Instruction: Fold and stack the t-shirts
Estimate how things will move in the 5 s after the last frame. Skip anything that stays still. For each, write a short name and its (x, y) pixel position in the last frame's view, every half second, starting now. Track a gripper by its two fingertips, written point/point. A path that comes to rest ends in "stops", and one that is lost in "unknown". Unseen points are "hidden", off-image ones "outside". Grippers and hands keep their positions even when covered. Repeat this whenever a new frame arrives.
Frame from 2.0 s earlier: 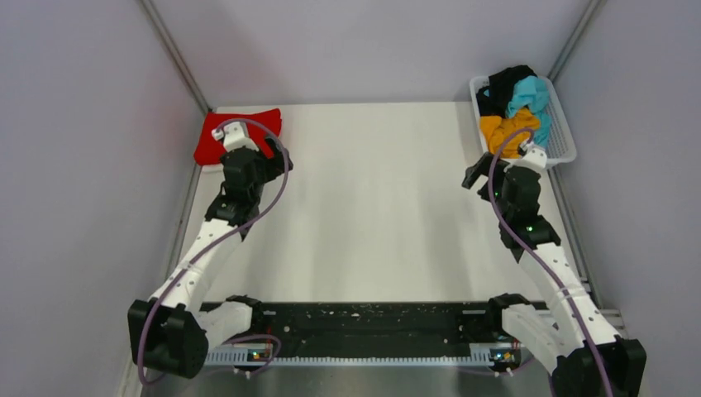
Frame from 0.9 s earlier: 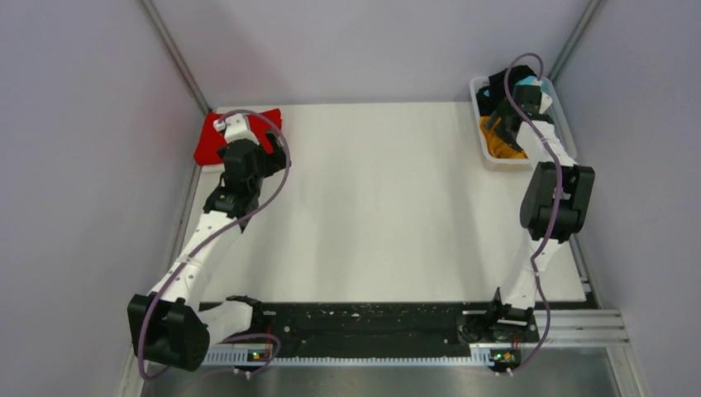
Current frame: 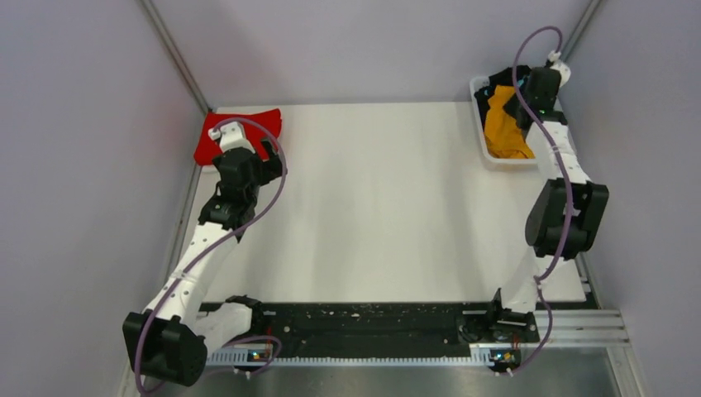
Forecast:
orange t-shirt: (508, 126) (535, 88) (492, 82) (391, 103) (392, 172) (392, 173) (392, 173) (392, 175) (395, 144) (419, 156) (415, 198)
robot's left gripper: (248, 167)/(278, 156) (247, 167)/(278, 155) (247, 169)/(277, 156) (234, 181)/(263, 163) (246, 195)/(274, 177) (286, 169)/(308, 156) (308, 170)/(321, 164) (314, 168)/(314, 168) (277, 117)/(277, 117) (243, 125)/(243, 125) (268, 168)/(294, 152)
robot's right gripper: (510, 104)/(510, 104) outside outside (405, 42)/(405, 41) (446, 183)/(473, 190) (435, 190)/(463, 193) (427, 192)/(450, 194) (439, 183)/(440, 183) (482, 119)/(482, 119) (548, 68)/(548, 68) (459, 97)/(463, 97)

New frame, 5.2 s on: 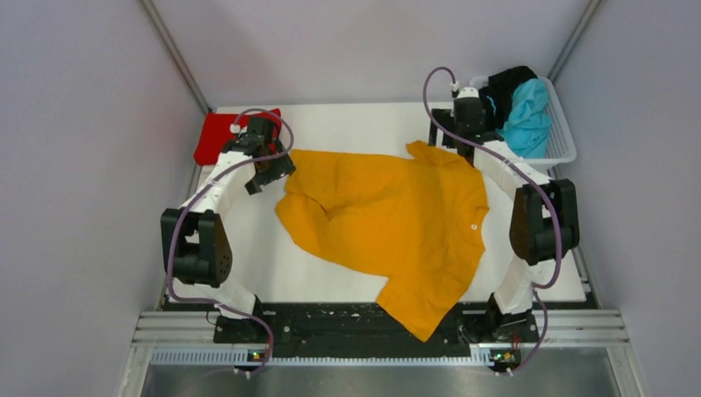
orange t-shirt: (400, 223) (400, 222) (400, 218) (399, 212) (399, 212) (395, 212) (390, 212) (389, 213) (384, 216) stops
robot's left gripper: (262, 190)/(289, 175) (287, 191)/(312, 177) (309, 185)/(331, 171) (297, 174)/(323, 163) (285, 192)/(302, 182) (290, 190)/(290, 190) (249, 223)/(279, 217) (290, 185)/(318, 176) (291, 197)/(315, 185) (278, 208)/(303, 194) (276, 212)/(301, 198)
robot's right gripper: (433, 135)/(463, 136) (424, 161)/(455, 165) (426, 199)/(454, 206) (427, 193)/(456, 200) (428, 195)/(457, 201) (432, 200)/(462, 206) (436, 205)/(466, 210) (434, 198)/(464, 202) (421, 166)/(450, 169) (404, 161)/(430, 164) (407, 134)/(432, 140)

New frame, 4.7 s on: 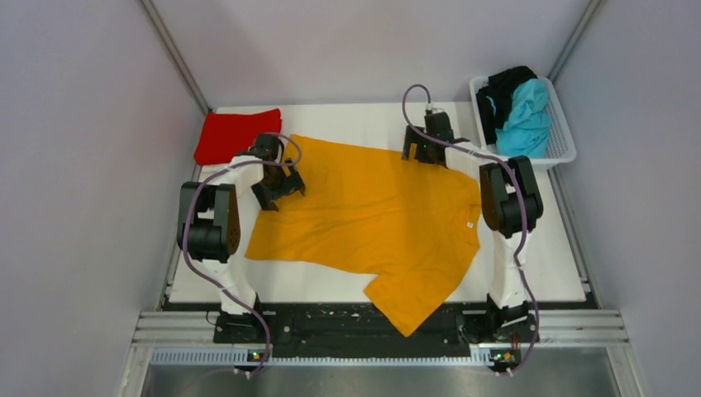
orange t-shirt: (380, 218) (379, 208) (379, 208) (379, 208) (379, 208) (379, 208) (379, 207) (379, 207) (379, 207) (382, 200) (384, 196)
robot's left gripper: (278, 209)/(302, 195) (274, 214)/(300, 201) (274, 215)/(300, 202) (274, 213)/(300, 201) (273, 214)/(299, 202) (270, 214)/(297, 202) (270, 217)/(297, 206) (274, 201)/(300, 188) (291, 178)/(315, 166) (296, 164)/(318, 152) (296, 159)/(318, 146)
robot's right gripper: (404, 155)/(431, 159) (418, 101)/(442, 109) (411, 130)/(437, 131) (408, 133)/(425, 125) (414, 138)/(417, 137) (424, 129)/(424, 129) (420, 114)/(442, 103) (420, 114)/(449, 114) (427, 180)/(456, 186) (434, 168)/(462, 174) (433, 162)/(461, 166)

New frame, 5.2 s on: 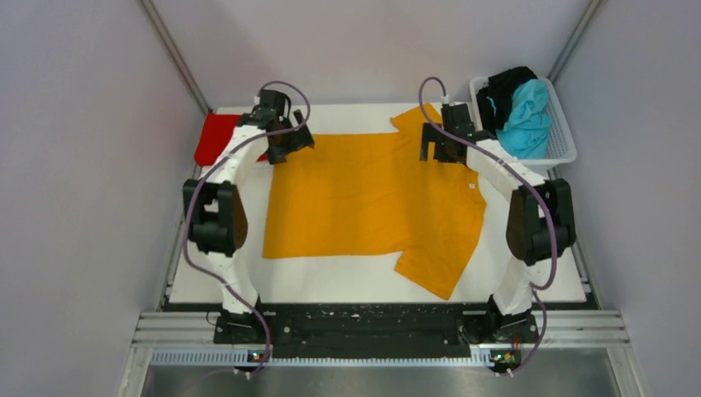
robot's left gripper: (287, 160)/(312, 147) (254, 257)/(280, 237) (260, 263)/(272, 251) (265, 260)/(271, 253) (268, 253)/(269, 252) (269, 252)/(269, 252) (268, 254)/(268, 254) (268, 256)/(268, 256) (264, 266)/(264, 266) (269, 245)/(269, 245) (272, 219)/(272, 219)
robot's right gripper: (424, 156)/(454, 158) (436, 172)/(468, 176) (438, 171)/(470, 177) (441, 176)/(472, 182) (442, 176)/(474, 181) (427, 215)/(460, 214) (427, 293)/(449, 288) (430, 289)/(441, 287) (446, 306)/(447, 306) (437, 260)/(437, 260) (445, 222)/(446, 222)

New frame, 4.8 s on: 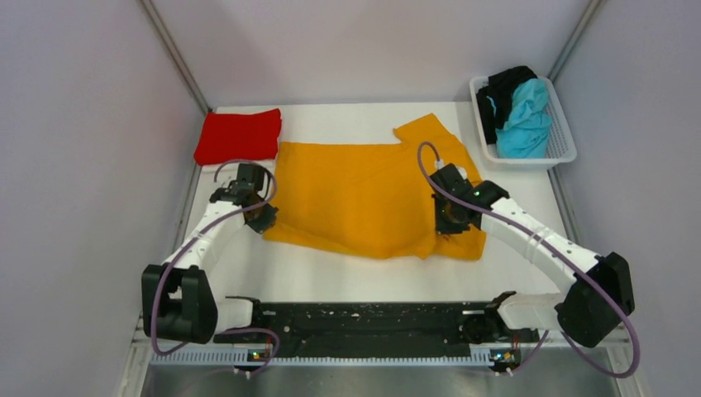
orange t-shirt: (383, 195) (383, 190) (383, 185) (383, 185) (383, 185) (385, 208) (386, 233) (383, 243) stops
robot's left gripper: (272, 224)/(272, 224) (272, 214)/(272, 214) (270, 207)/(270, 207) (258, 204)/(278, 183) (280, 203)/(301, 183) (282, 229)/(303, 209) (278, 263)/(296, 239) (268, 273)/(288, 248) (250, 196)/(272, 177) (260, 199)/(275, 188) (262, 200)/(272, 193)
robot's right gripper: (443, 230)/(443, 230) (445, 208)/(445, 208) (444, 188)/(445, 188) (422, 172)/(451, 171) (416, 195)/(446, 198) (421, 220)/(450, 225) (425, 258)/(455, 265) (428, 246)/(459, 251) (422, 183)/(453, 190) (426, 184)/(457, 191) (427, 188)/(457, 194)

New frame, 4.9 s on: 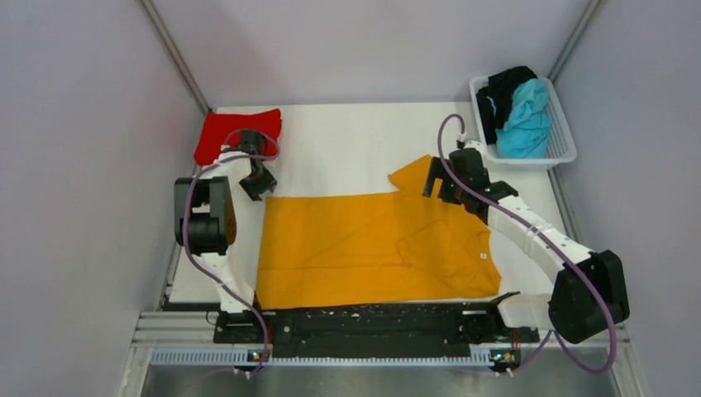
orange t-shirt: (383, 243) (383, 243) (383, 243) (383, 244) (382, 245) (382, 245) (376, 251) (376, 262) stops
robot's left gripper: (262, 200)/(272, 192) (269, 202)/(274, 199) (272, 203)/(272, 203) (271, 203)/(271, 203) (270, 203)/(270, 203) (269, 199)/(269, 199) (267, 212)/(267, 212) (265, 228)/(265, 228) (264, 240)/(264, 239) (249, 245)/(275, 224) (282, 242)/(308, 227)
robot's right gripper: (427, 187)/(458, 193) (426, 187)/(457, 193) (419, 179)/(448, 183) (408, 159)/(432, 160) (418, 163)/(428, 164) (424, 161)/(424, 161) (434, 187)/(434, 187) (446, 225)/(447, 225) (446, 254)/(447, 254) (423, 265)/(455, 260) (427, 264)/(457, 271)

